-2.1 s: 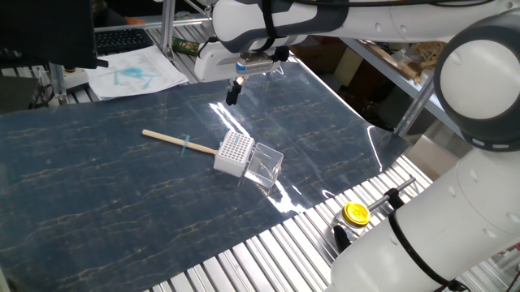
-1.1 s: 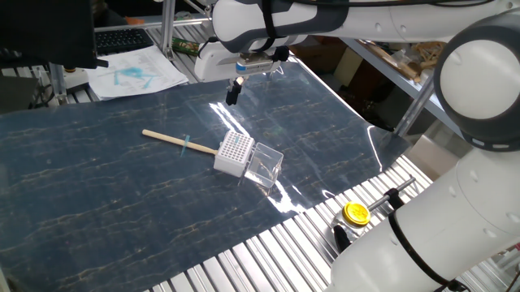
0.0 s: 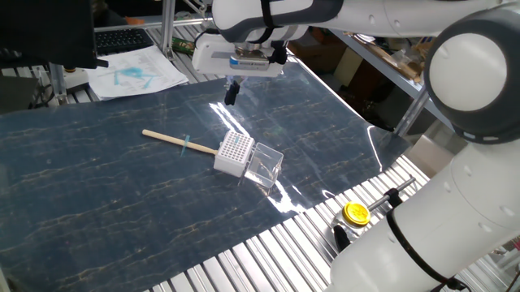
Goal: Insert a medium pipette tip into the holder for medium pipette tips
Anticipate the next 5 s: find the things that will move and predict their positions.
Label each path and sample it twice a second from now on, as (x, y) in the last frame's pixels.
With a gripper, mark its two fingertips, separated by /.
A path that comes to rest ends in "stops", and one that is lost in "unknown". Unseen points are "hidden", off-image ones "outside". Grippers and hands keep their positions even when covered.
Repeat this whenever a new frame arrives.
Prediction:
robot gripper: (227, 104)/(232, 104) (222, 102)/(226, 102) (216, 99)/(220, 101) (215, 100)/(220, 102) (215, 102)/(220, 103) (215, 102)/(220, 104) (215, 103)/(220, 104) (211, 105)/(215, 106) (201, 112)/(206, 113) (195, 117)/(200, 119) (193, 121)/(198, 122)

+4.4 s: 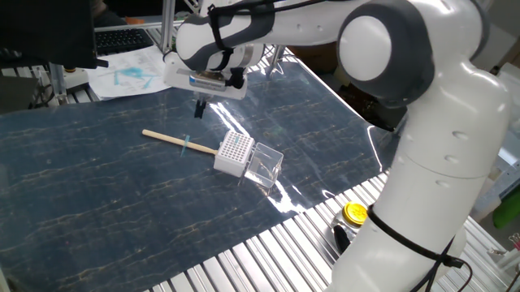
robot gripper: (195, 117)/(200, 118) (194, 120)/(198, 122) (192, 123)/(197, 125) (191, 125)/(196, 127) (188, 128)/(193, 129) (188, 130)/(193, 131) (187, 132)/(191, 134) stops

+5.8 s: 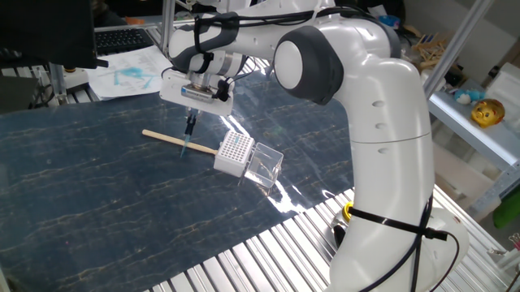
robot gripper: (185, 134)/(190, 135) (183, 133)/(194, 135) (174, 131)/(202, 138) (173, 131)/(203, 140) (173, 132)/(204, 141) (173, 134)/(204, 143) (174, 134)/(203, 143) (176, 135)/(201, 143) (178, 136)/(199, 143) stops

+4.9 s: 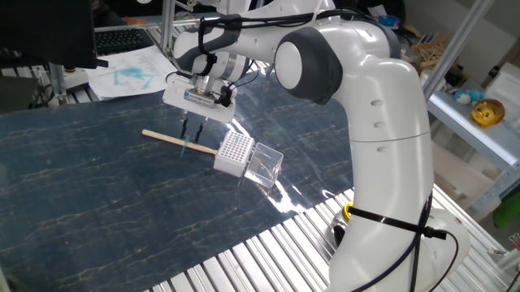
translucent blue pipette tip: (185, 144) (186, 145) (186, 146) (185, 141) (187, 129) (191, 121) (196, 115) (208, 110) (214, 109) (219, 109) (220, 112)
robot gripper: (182, 137)/(196, 142) (184, 138)/(193, 142) (186, 139)/(191, 141) (185, 134)/(191, 136) (187, 122)/(192, 124) (190, 114)/(196, 116) (194, 107)/(200, 108) (206, 101)/(211, 102) (212, 101)/(217, 101) (215, 101)/(221, 101) (217, 104)/(222, 104)

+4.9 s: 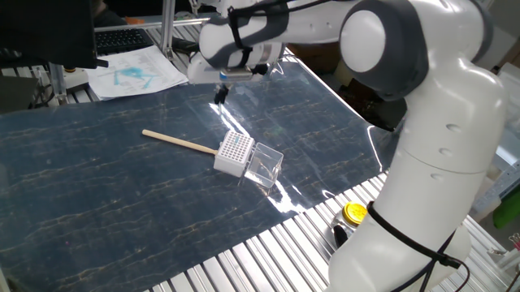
translucent blue pipette tip: (219, 111) (223, 116) (227, 118) (228, 121) (228, 122) (228, 123) (228, 123) (231, 123) (234, 123) (238, 122) (239, 123)
robot gripper: (216, 103)/(222, 103) (219, 109)/(225, 108) (224, 111)/(229, 110) (225, 114)/(231, 113) (225, 116)/(231, 115) (225, 116)/(231, 115) (225, 117)/(231, 115) (228, 117)/(233, 115) (231, 116)/(237, 115) (234, 116)/(240, 115) (236, 117)/(241, 116)

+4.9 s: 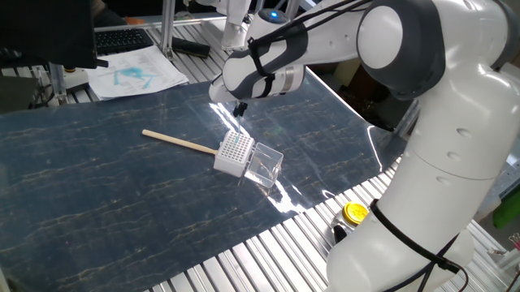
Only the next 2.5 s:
translucent blue pipette tip: (239, 122) (239, 126) (239, 128) (239, 130) (238, 134) (238, 135)
robot gripper: (236, 116)/(241, 115) (236, 119)/(241, 118) (236, 122)/(241, 121) (236, 124)/(242, 123) (236, 128)/(242, 127) (236, 130)/(242, 129)

